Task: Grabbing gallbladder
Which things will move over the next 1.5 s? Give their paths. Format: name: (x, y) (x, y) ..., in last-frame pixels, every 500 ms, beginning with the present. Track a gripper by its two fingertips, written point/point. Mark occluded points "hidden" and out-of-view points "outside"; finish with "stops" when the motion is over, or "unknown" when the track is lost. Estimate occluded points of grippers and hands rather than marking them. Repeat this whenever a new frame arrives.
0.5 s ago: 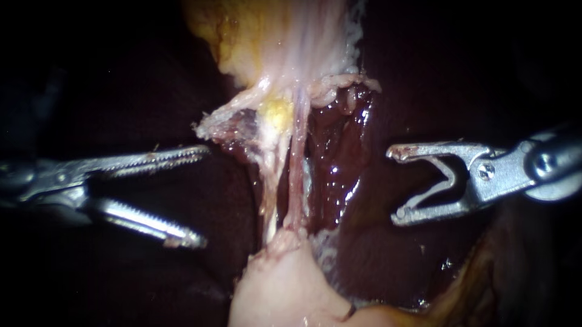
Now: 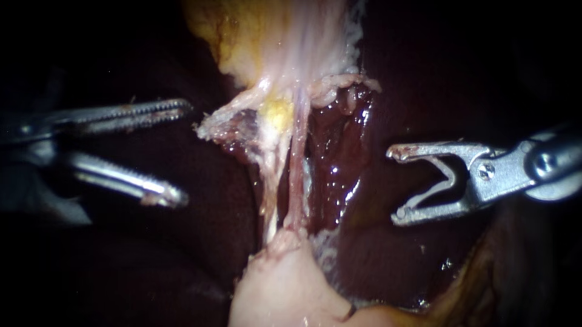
gallbladder: (276, 56) (276, 56) (275, 55) (253, 45)
left gripper: (190, 107)/(186, 200) (246, 88)/(246, 149) (227, 98)/(233, 114) (174, 57)/(178, 72)

